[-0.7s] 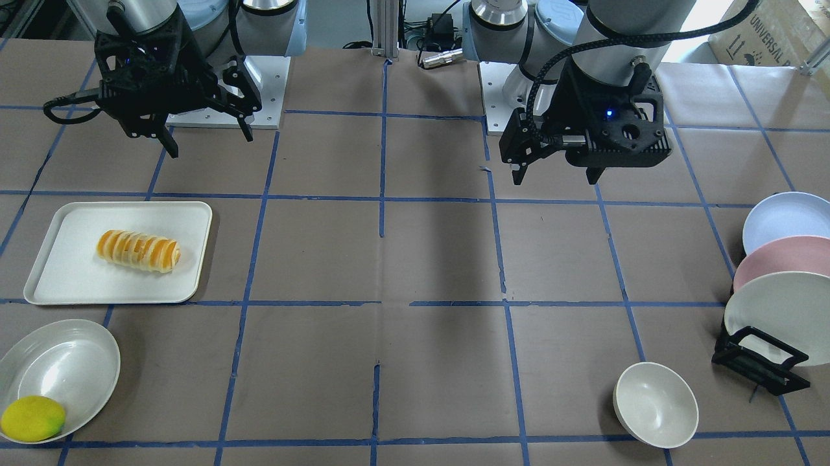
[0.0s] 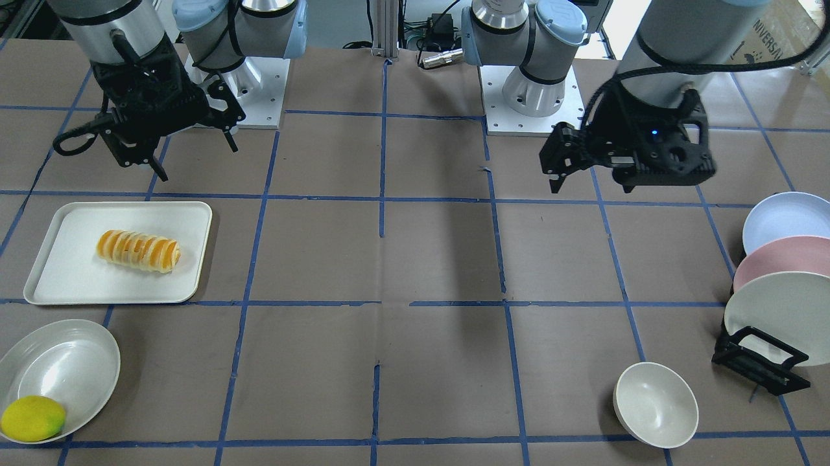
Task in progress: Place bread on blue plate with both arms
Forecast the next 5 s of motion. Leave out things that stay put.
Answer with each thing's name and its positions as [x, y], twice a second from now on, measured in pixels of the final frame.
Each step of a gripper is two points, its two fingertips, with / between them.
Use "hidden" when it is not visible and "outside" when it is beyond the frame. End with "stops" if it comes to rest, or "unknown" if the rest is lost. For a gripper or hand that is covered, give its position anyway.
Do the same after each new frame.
striped bread loaf: [137, 250] [137, 250] [137, 250] [136, 248] [134, 245] [125, 227] [111, 199] [134, 173] [160, 147] [180, 126] [180, 126]
blue plate: [795, 232] [795, 232] [795, 232] [795, 232] [795, 232] [795, 232] [795, 232] [794, 231] [792, 231] [790, 225] [787, 198]
robot's left gripper: [623, 189]/[558, 189] [730, 193]/[668, 193] [815, 182]/[761, 180] outside/[826, 170] outside outside outside/[821, 238] outside/[821, 240] outside/[829, 243] outside outside
robot's right gripper: [229, 151]/[166, 178] [140, 191]/[98, 232] [145, 236]/[111, 274] [165, 240]/[133, 274] [145, 248]/[132, 258] [120, 234]/[114, 238] [122, 179]/[116, 182] [175, 135]/[169, 138] [185, 129]/[178, 133] stops

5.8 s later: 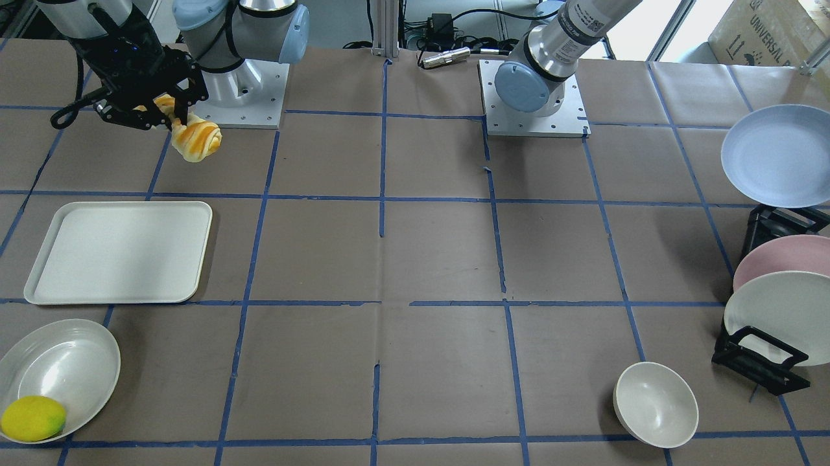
striped bread loaf: [180, 127] [182, 130] [185, 133] [193, 140] [224, 170] [277, 222] [309, 260] [340, 298] [362, 325] stops
blue plate: [781, 155] [669, 215] [559, 271] [451, 288] [385, 301] [379, 307] stops
robot's left gripper: [809, 165]/[806, 163] [702, 233]/[698, 232] [560, 297]/[556, 296] [466, 305]/[463, 304] [432, 308]/[426, 307] [492, 317]/[448, 308] [567, 268]/[510, 262] [586, 213]/[523, 206] [600, 195]/[536, 190] [603, 186]/[538, 181] [600, 184]/[536, 179]
robot's right gripper: [187, 132]/[180, 136] [187, 133]/[181, 137] [189, 135]/[183, 139] [191, 136]/[185, 140] [213, 163]/[207, 166] [299, 231]/[294, 235] [370, 295]/[365, 298] [379, 312]/[356, 324] [337, 274]/[286, 299] [223, 153]/[157, 171] [189, 117]/[123, 133]

